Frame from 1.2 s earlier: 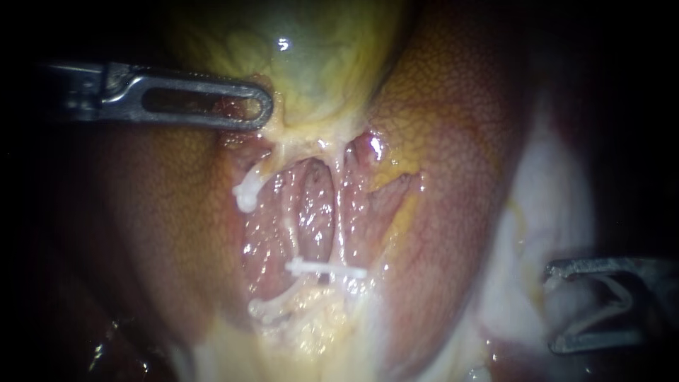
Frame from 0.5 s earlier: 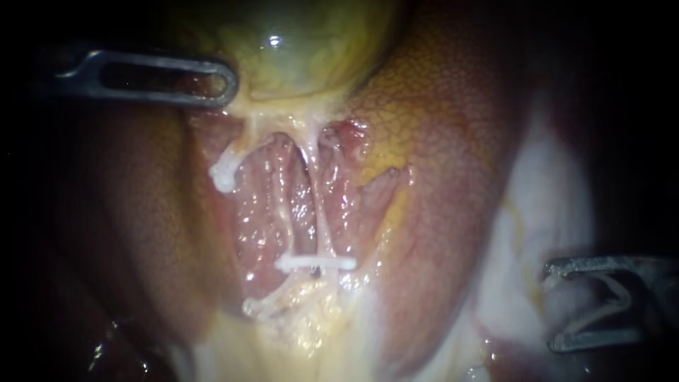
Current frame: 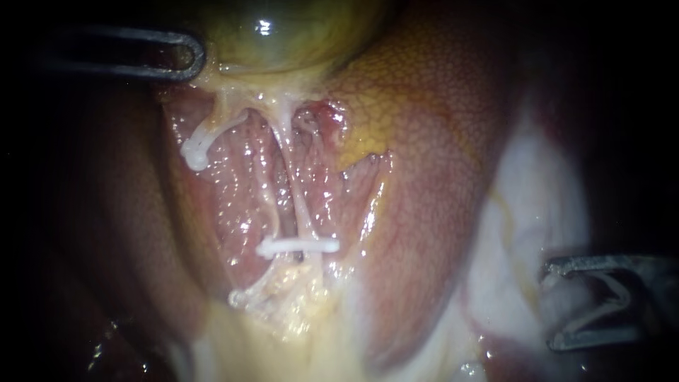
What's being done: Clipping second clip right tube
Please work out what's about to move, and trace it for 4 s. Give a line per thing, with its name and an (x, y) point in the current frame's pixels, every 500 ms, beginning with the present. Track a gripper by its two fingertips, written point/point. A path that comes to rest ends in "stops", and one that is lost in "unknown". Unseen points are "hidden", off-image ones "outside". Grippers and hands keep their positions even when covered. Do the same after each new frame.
white surgical clip: (592, 299) (530, 279) (440, 249) (386, 226) (354, 215) (323, 213) (304, 226) (298, 236) (294, 239)
right gripper: (544, 265)/(550, 344) (484, 244)/(486, 324) (399, 215)/(394, 295) (350, 195)/(337, 269) (320, 185)/(306, 254) (287, 188)/(277, 251) (261, 207)/(265, 267) (253, 221)/(262, 273) (247, 230)/(254, 266)

